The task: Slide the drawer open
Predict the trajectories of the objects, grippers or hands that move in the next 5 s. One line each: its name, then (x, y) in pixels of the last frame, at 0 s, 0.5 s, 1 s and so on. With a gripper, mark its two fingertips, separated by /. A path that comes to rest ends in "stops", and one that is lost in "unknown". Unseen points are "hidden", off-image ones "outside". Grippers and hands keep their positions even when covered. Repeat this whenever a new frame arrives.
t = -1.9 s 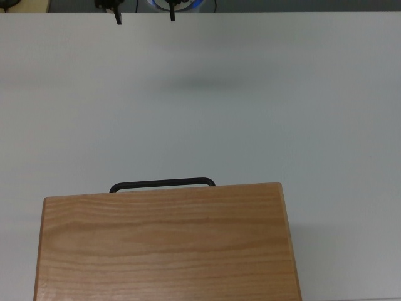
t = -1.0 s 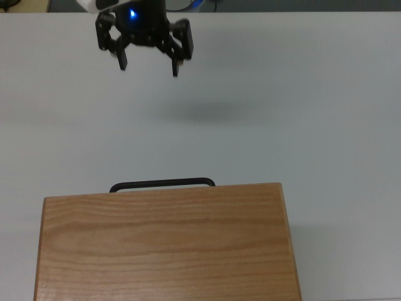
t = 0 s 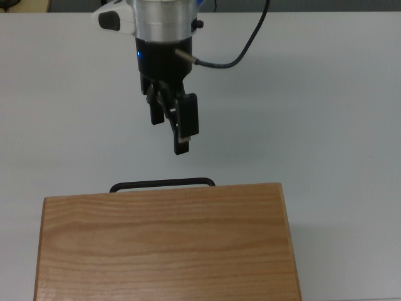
wooden drawer with black handle: (165, 231) (165, 231) (165, 231) (165, 231) (166, 235) (166, 240) (167, 242) (167, 242) (167, 239) (166, 217) (164, 188)
wooden cabinet: (167, 247) (167, 247) (167, 247) (167, 247) (167, 250) (168, 255) stops
gripper: (155, 124)/(177, 151) (156, 148)/(163, 177) (152, 165)/(154, 185) (151, 177)/(152, 179) (151, 172)/(153, 188) (150, 161)/(153, 190) (146, 158)/(149, 185) (148, 171)/(151, 196) (148, 190)/(150, 201) (149, 177)/(149, 183) (150, 134)/(151, 140)

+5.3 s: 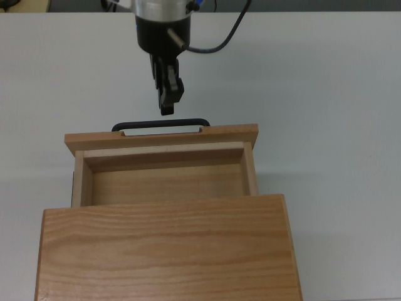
gripper: (162, 108)/(164, 113) (165, 99)/(169, 108) (153, 60)/(182, 80) (140, 40)/(188, 47) (136, 13)/(186, 11) (136, 12)/(186, 10) (136, 13)/(186, 10) (137, 14)/(186, 11) (137, 15)/(186, 12) (137, 15)/(186, 13) (137, 17)/(187, 16)

